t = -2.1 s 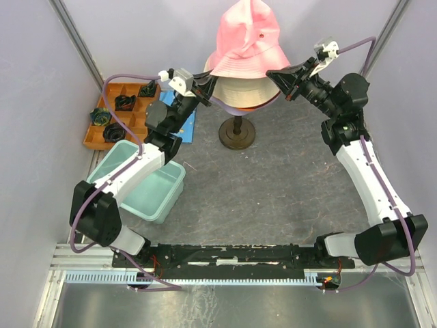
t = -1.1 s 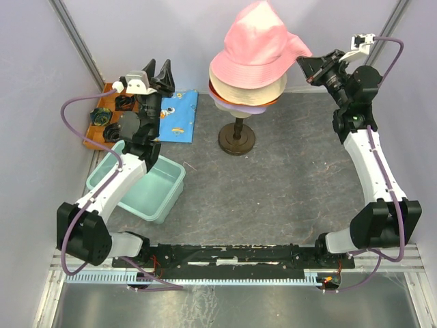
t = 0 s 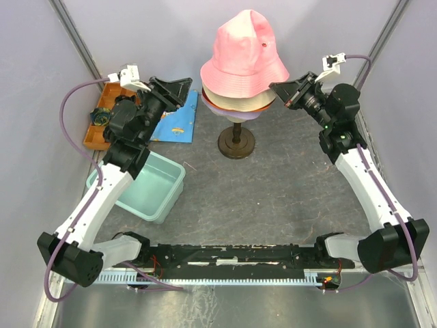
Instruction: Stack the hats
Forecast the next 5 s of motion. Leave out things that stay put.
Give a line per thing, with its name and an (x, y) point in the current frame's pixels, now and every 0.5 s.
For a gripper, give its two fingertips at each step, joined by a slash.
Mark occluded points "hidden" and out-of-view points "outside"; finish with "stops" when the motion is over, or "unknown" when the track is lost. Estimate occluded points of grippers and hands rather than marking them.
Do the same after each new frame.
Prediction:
pink bucket hat: (244, 56) (244, 58) (244, 60) (244, 60) (243, 60) (241, 61) (240, 60) (238, 59) stops
robot's left gripper: (180, 81)/(189, 78) (198, 100)/(204, 91) (207, 98)/(208, 86) (215, 93)/(215, 81) (213, 81)/(213, 77) (209, 77)/(209, 76) (203, 66)/(203, 66) (206, 59)/(205, 59) stops
robot's right gripper: (272, 85)/(272, 85) (259, 94)/(259, 94) (258, 95)/(258, 95) (257, 95)/(257, 95) (253, 98)/(253, 98) (246, 107)/(249, 108) (254, 107)/(262, 106) (281, 81)/(284, 87) (289, 73)/(285, 82) (280, 73)/(276, 83) (271, 73)/(271, 74)

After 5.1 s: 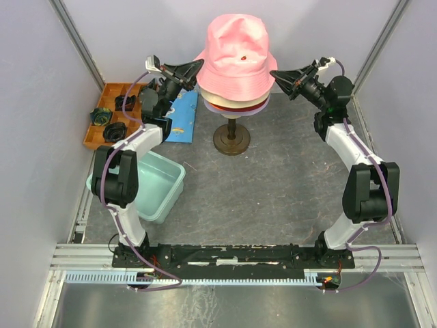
pink bucket hat: (236, 59) (233, 62) (233, 66) (234, 70) (234, 71) (236, 68) stops
robot's left gripper: (205, 61)/(205, 61) (202, 71)/(202, 71) (203, 78)/(203, 78) (203, 82)/(203, 82) (203, 87)/(203, 87) (205, 89)/(204, 88) (212, 99)/(209, 95) (191, 110)/(188, 105) (185, 97)/(182, 92) stops
robot's right gripper: (271, 73)/(271, 73) (269, 72)/(269, 72) (268, 80)/(268, 80) (269, 85)/(269, 85) (269, 87)/(269, 87) (270, 97)/(271, 99) (273, 101)/(274, 106) (274, 106)/(277, 114) (254, 104)/(256, 110) (246, 102)/(248, 108) (250, 100)/(250, 102)

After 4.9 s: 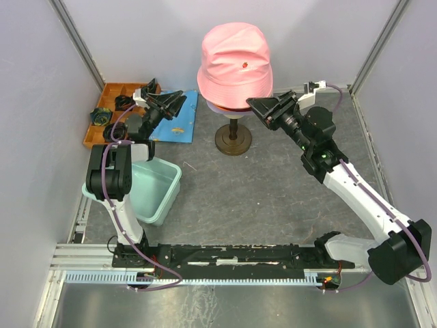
robot's left gripper: (185, 96)/(182, 91) (185, 98)/(182, 93) (185, 98)/(183, 93) (185, 97)/(183, 92) (185, 87)/(182, 83) (189, 55)/(186, 50) (200, 66)/(198, 59) (206, 67)/(204, 59) (209, 64)/(207, 57) (209, 60)/(209, 60) (209, 65)/(209, 65)
robot's right gripper: (249, 99)/(251, 104) (252, 101)/(252, 101) (260, 101)/(260, 101) (266, 103)/(266, 103) (265, 104)/(266, 107) (266, 102)/(267, 107) (269, 100)/(270, 105) (271, 100)/(272, 105) stops

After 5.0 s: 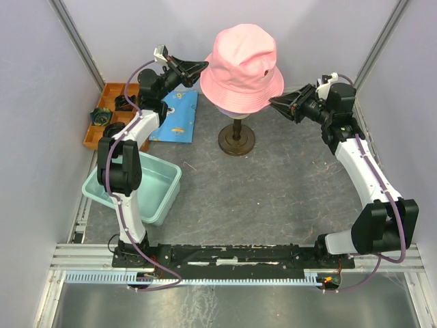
robot's left gripper: (209, 64)/(209, 64) (208, 68)/(208, 68) (208, 68)/(208, 68) (208, 70)/(208, 70) (206, 77)/(206, 77) (206, 81)/(206, 81) (206, 80)/(206, 80) (208, 77)/(208, 77) (213, 101)/(213, 96) (200, 97)/(200, 90) (186, 86)/(189, 79)
robot's right gripper: (272, 100)/(273, 103) (274, 98)/(274, 98) (275, 92)/(275, 99) (275, 94)/(275, 94) (275, 97)/(275, 97) (275, 96)/(275, 96) (275, 97)/(275, 97) (275, 97)/(275, 97) (274, 97)/(275, 101) (274, 95)/(278, 112) (286, 105)/(295, 122)

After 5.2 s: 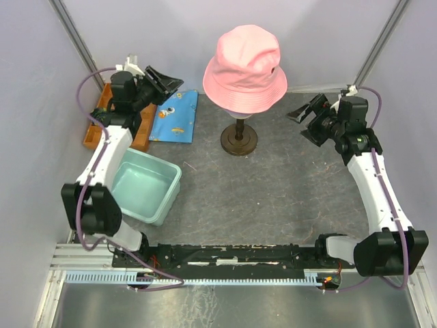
teal plastic bin: (132, 184) (132, 184) (132, 184) (136, 180) (140, 179) (161, 179) (186, 175) (208, 172) stops
robot's left gripper: (176, 88)/(182, 82) (148, 133)/(155, 128) (145, 172)/(154, 166) (152, 165)/(160, 159) (167, 162)/(173, 157) (205, 178)/(205, 178) (248, 156)/(248, 156) (229, 147)/(229, 147) (136, 140)/(157, 128) (117, 150)/(137, 139) (127, 175)/(145, 166)
robot's right gripper: (289, 115)/(302, 131) (294, 137)/(313, 149) (289, 137)/(307, 148) (288, 137)/(306, 148) (287, 137)/(305, 148) (288, 137)/(306, 148) (290, 135)/(308, 146) (290, 135)/(308, 146) (286, 137)/(304, 147) (283, 138)/(301, 147) (282, 139)/(301, 148)

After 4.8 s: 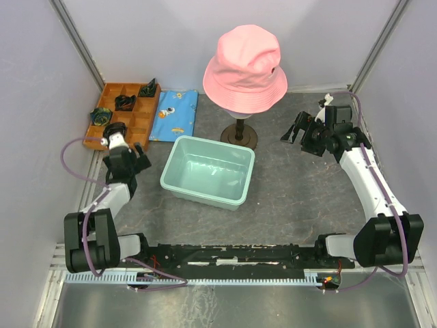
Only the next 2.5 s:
robot's left gripper: (124, 167)/(143, 158) (137, 162)/(155, 158) (144, 155)/(163, 156) stops
robot's right gripper: (282, 139)/(301, 148) (282, 140)/(300, 149) (284, 144)/(303, 152) (291, 153)/(312, 152) (294, 166)/(314, 165) (298, 157)/(319, 157)

